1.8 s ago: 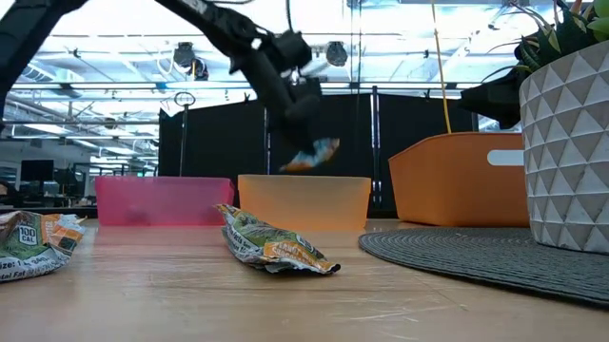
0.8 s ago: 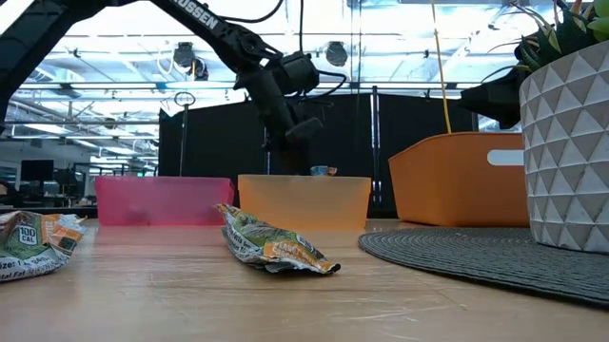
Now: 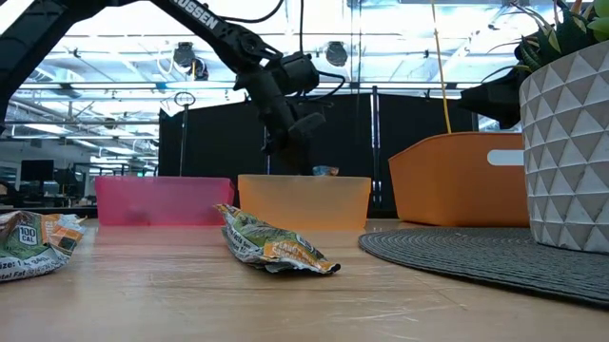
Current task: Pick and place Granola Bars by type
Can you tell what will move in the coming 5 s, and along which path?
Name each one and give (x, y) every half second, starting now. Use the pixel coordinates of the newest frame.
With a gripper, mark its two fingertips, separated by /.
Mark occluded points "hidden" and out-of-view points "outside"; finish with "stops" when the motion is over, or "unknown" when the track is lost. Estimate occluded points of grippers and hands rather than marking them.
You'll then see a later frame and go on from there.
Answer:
blue and orange granola bar: (310, 181) (306, 216) stops
robot's left gripper: (311, 178)/(312, 177) (313, 175)/(319, 172) (329, 99)/(323, 79) (195, 94)/(192, 70) (34, 104)/(37, 92) outside outside outside outside outside outside

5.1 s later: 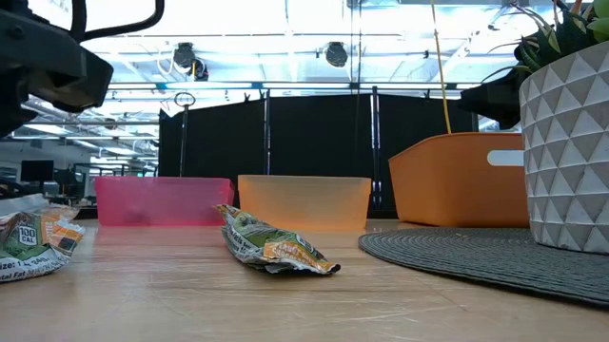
green and orange granola bar: (21, 213) (48, 171) (157, 116) (201, 150) (234, 129) (267, 107) (294, 88) (297, 74) (302, 102) (305, 135) (298, 158)
robot's left gripper: outside (42, 172)/(42, 172) (149, 124)/(149, 124) (202, 157)/(202, 157) (224, 90)/(224, 90) (278, 79)/(278, 79) (296, 90)/(296, 90) (296, 77)/(296, 77) (294, 118)/(294, 118) (309, 134)/(309, 134) (288, 163)/(288, 163)

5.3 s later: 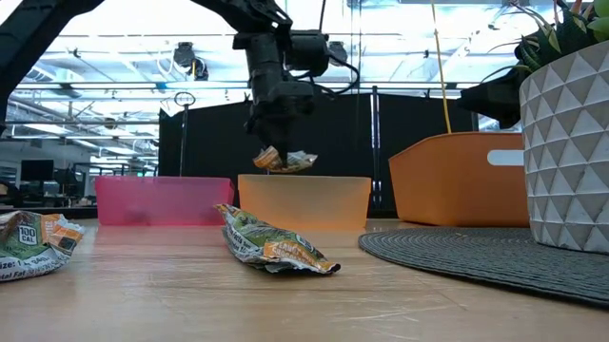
green and orange granola bar: (285, 161) (286, 181) (287, 201) (287, 214) stops
green and orange granola bar: (29, 245) (29, 245) (29, 245) (29, 245) (29, 245) (29, 245) (29, 245) (28, 245) (27, 244) (24, 241) (42, 233)
robot's left gripper: (282, 164)/(283, 164) (283, 164)/(283, 164) (285, 164)/(288, 162) (311, 142)/(313, 140) (249, 82)/(249, 81) outside outside outside outside outside outside

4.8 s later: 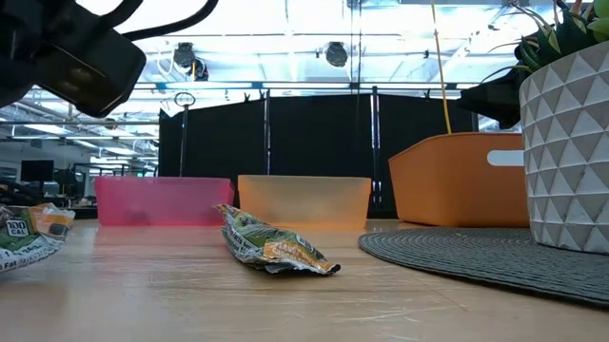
green and orange granola bar: (21, 237) (73, 225) (116, 203) (162, 198) (162, 169) (209, 180) (231, 185) (237, 168) (267, 96) (311, 76) (324, 92)
robot's left gripper: outside (76, 226)/(76, 226) (137, 190)/(137, 190) (191, 178)/(191, 178) (164, 157)/(164, 157) (217, 176)/(217, 176) (236, 181)/(236, 181) (237, 180)/(237, 180) (261, 81)/(261, 81) (313, 73)/(313, 73) (323, 85)/(323, 85)

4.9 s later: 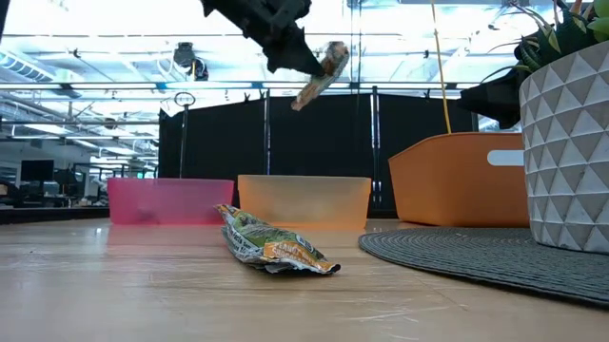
green and orange granola bar: (324, 76) (326, 157) (329, 173) (327, 178) (324, 180) (320, 202) (319, 211) stops
robot's left gripper: (322, 72)/(322, 72) (327, 152)/(327, 152) (328, 171)/(328, 171) (326, 175)/(326, 175) (324, 177)/(326, 176) (322, 178)/(324, 177) (330, 110)/(331, 108) (268, 51)/(267, 47) (240, 140)/(236, 141) (217, 168)/(211, 172) (235, 172)/(202, 192)

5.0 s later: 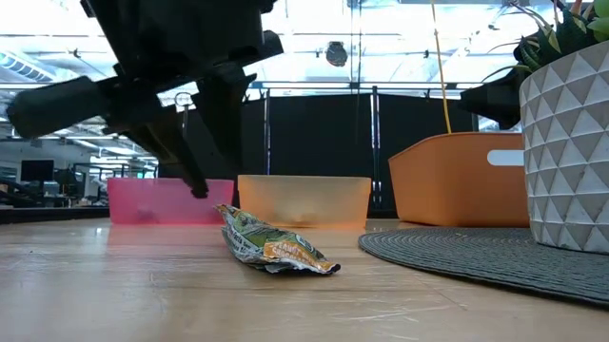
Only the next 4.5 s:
green granola bar with blue back: (272, 244) (272, 244) (274, 247) (276, 245) (276, 245) (281, 242) (285, 210) (301, 164) (276, 110) (250, 55)
robot's left gripper: (235, 172)/(202, 192) (251, 180)/(218, 204) (260, 198)/(227, 223) (258, 218)/(223, 244) (258, 217)/(225, 244) (258, 217)/(227, 243) (239, 240)/(237, 241) (274, 148)/(274, 148) (246, 61)/(246, 61) (253, 77)/(253, 76)

